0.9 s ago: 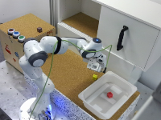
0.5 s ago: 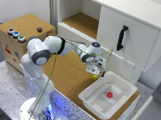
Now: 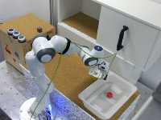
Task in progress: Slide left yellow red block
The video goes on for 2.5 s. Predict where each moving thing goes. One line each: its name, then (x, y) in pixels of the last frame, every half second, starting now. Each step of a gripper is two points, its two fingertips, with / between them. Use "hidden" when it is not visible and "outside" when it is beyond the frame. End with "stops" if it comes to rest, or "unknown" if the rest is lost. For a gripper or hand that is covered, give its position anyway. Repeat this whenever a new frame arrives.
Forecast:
yellow block: (95, 77) (95, 77) (93, 77) (90, 75) (86, 73) (83, 72)
gripper: (99, 74)/(99, 74) (100, 75)/(100, 75) (98, 75)/(98, 75) (95, 74)/(95, 74) (90, 72)/(90, 72) (87, 70)/(87, 70)

